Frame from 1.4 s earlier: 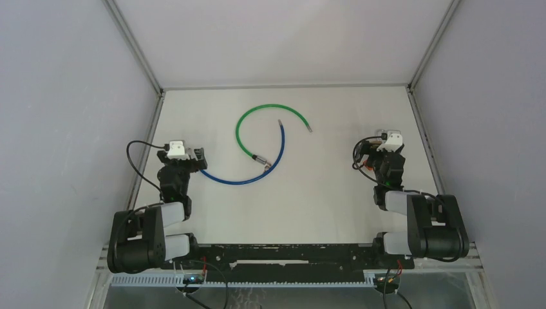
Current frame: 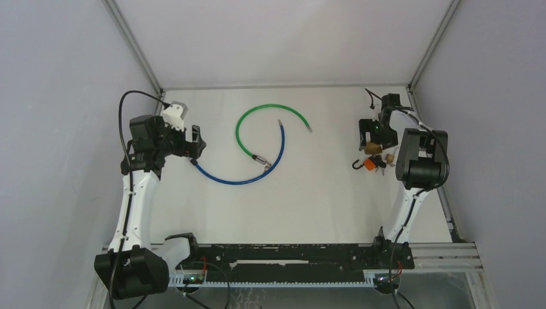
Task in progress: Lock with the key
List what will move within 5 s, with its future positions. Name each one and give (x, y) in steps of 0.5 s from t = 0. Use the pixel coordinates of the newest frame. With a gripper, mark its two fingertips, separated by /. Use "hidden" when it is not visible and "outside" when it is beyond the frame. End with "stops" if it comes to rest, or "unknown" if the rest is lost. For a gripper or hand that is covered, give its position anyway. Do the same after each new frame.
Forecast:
large brass padlock: (373, 146) (353, 151) (334, 156) (315, 162) (296, 164) (278, 161) (270, 159) (272, 156) (253, 144) (233, 151) (233, 152)
silver keys on ring: hidden hidden hidden hidden (314, 174) hidden hidden hidden (265, 163) (253, 166) (255, 171)
robot's left gripper: (182, 137)/(205, 144) (183, 139)/(206, 146) (187, 141)/(208, 148) (198, 143)/(216, 148) (243, 156)/(255, 156) (266, 161)/(277, 159) (276, 165)/(276, 165) (274, 159)/(275, 159) (248, 144)/(250, 145) (232, 155)/(233, 157) (239, 160)/(239, 163)
robot's right gripper: (362, 148)/(383, 148) (365, 150)/(382, 150) (354, 151)/(368, 150) (318, 160)/(331, 156) (288, 174)/(300, 168) (272, 172)/(283, 163) (271, 172)/(282, 163) (269, 167)/(285, 150) (285, 147)/(297, 128) (254, 173)/(253, 146) (242, 180)/(238, 153)

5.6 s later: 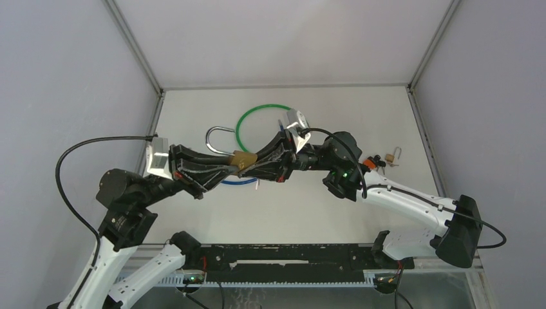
large brass padlock: (235, 154) (252, 158) (251, 173) (249, 173) (249, 173) (251, 174) (252, 176) (253, 176) (256, 174) (258, 172) (261, 172)
silver keys on ring: (258, 178) (277, 178) hidden hidden hidden hidden hidden hidden hidden hidden hidden
robot's left gripper: (239, 160)/(240, 163) (215, 151)/(229, 181) (220, 159)/(223, 172) (235, 165)/(234, 169) (237, 165)/(237, 165) (241, 175)/(241, 175) (242, 179)/(242, 179) (241, 178)/(241, 178) (240, 171)/(244, 189) (235, 169)/(240, 184) (246, 176)/(247, 182)
robot's right gripper: (238, 169)/(238, 168) (259, 169)/(259, 166) (260, 184)/(260, 181) (256, 183)/(256, 180) (259, 174)/(259, 170) (263, 174)/(262, 168) (258, 179)/(254, 155) (257, 181)/(254, 163) (257, 177)/(256, 173) (262, 174)/(261, 169) (263, 174)/(262, 169)

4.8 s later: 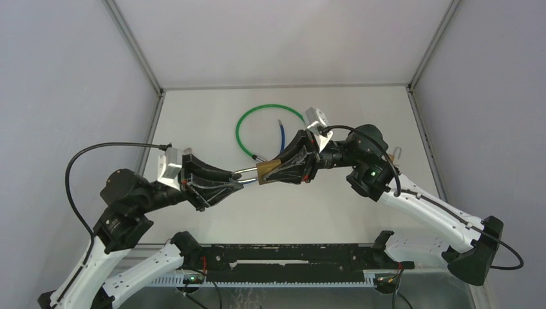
large brass padlock: (260, 172) (262, 171) (266, 170) (274, 174) (275, 174) (277, 174) (279, 175) (282, 175) (285, 174) (290, 174) (296, 176)
robot's left gripper: (243, 175)/(245, 183) (248, 178)/(248, 179) (252, 174)/(252, 175) (257, 167)/(260, 177) (250, 164)/(253, 178) (257, 174)/(257, 174) (261, 179)/(261, 179) (260, 179)/(260, 179) (262, 177)/(262, 177) (273, 179)/(273, 179) (280, 185)/(280, 185)
robot's right gripper: (263, 174)/(261, 169) (265, 174)/(264, 168) (267, 173)/(266, 167) (277, 176)/(276, 170) (280, 177)/(280, 171) (280, 176)/(279, 170) (283, 177)/(282, 171) (281, 178)/(280, 172) (281, 175)/(280, 169) (289, 173)/(288, 166) (292, 178)/(290, 171)

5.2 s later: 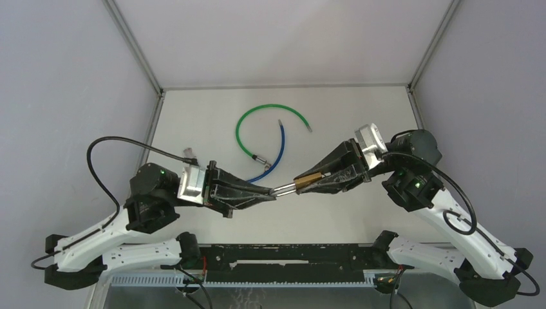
large brass padlock: (299, 185) (296, 174) (294, 163) (298, 159) (302, 154) (306, 149) (308, 153) (309, 156) (304, 173) (294, 183) (295, 177)
silver keys on ring: (327, 174) hidden hidden hidden hidden hidden hidden (324, 156) (319, 167) (305, 187) (307, 185)
robot's left gripper: (281, 194)/(281, 194) (282, 205)/(282, 205) (278, 167)/(278, 167) (281, 159)/(281, 159) (295, 161)/(295, 161) (296, 155)/(296, 155) (296, 161)/(296, 162) (299, 170)/(299, 171) (302, 180)/(302, 182) (293, 176)/(293, 178) (290, 161)/(290, 162)
robot's right gripper: (293, 188)/(291, 181) (292, 196)/(289, 189) (286, 165)/(286, 157) (287, 157)/(288, 150) (293, 150)/(294, 142) (298, 146)/(299, 140) (294, 153)/(294, 146) (286, 170)/(289, 140) (297, 182)/(297, 149) (312, 204)/(307, 170) (305, 183)/(307, 156)

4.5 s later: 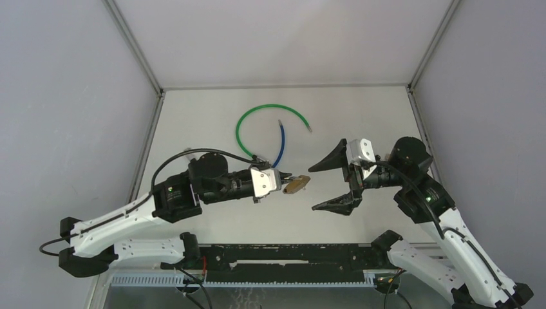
large brass padlock: (293, 183) (295, 177) (297, 172) (296, 171) (294, 169) (291, 183) (294, 185) (295, 184) (293, 178) stops
silver keys on ring: (305, 187) (307, 185) (309, 183) (299, 190) hidden hidden hidden hidden hidden (318, 174) hidden
robot's left gripper: (293, 176)/(293, 178) (290, 161)/(291, 163) (290, 160)/(291, 162) (292, 160)/(292, 162) (269, 147)/(276, 168) (275, 158)/(279, 184) (282, 178)/(283, 189) (284, 181)/(284, 181) (280, 175)/(280, 175) stops
robot's right gripper: (312, 204)/(307, 170) (305, 183)/(308, 156) (297, 187)/(293, 157) (291, 179)/(290, 175) (290, 172)/(290, 167) (290, 191)/(290, 185) (292, 192)/(292, 186) (292, 197)/(293, 177) (299, 182)/(301, 153) (294, 182)/(293, 172) (292, 180)/(291, 174)

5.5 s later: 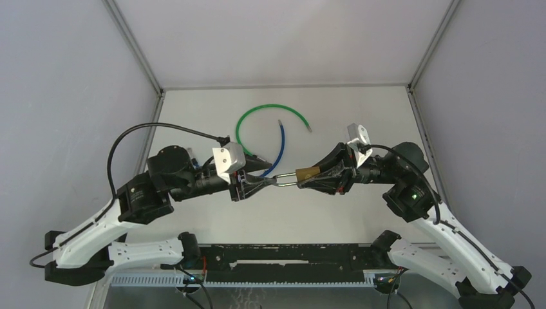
large brass padlock: (299, 177) (303, 178) (306, 178) (309, 180) (313, 182) (317, 179) (321, 176) (329, 166) (329, 151) (327, 154) (327, 160)
robot's left gripper: (273, 166)/(277, 179) (282, 179)/(283, 185) (288, 184)/(288, 184) (290, 177)/(290, 177) (296, 187)/(296, 187) (299, 195)/(299, 195) (301, 183)/(301, 183) (316, 167)/(316, 167) (316, 150)/(316, 150) (312, 166)/(312, 166) (315, 163)/(315, 163)
robot's right gripper: (299, 181)/(298, 175) (302, 181)/(301, 175) (304, 182)/(303, 175) (301, 178)/(300, 171) (307, 187)/(305, 180) (305, 191)/(304, 183) (304, 181)/(303, 173) (316, 165)/(317, 158) (314, 147)/(315, 140) (311, 161)/(312, 153) (310, 160)/(310, 153)

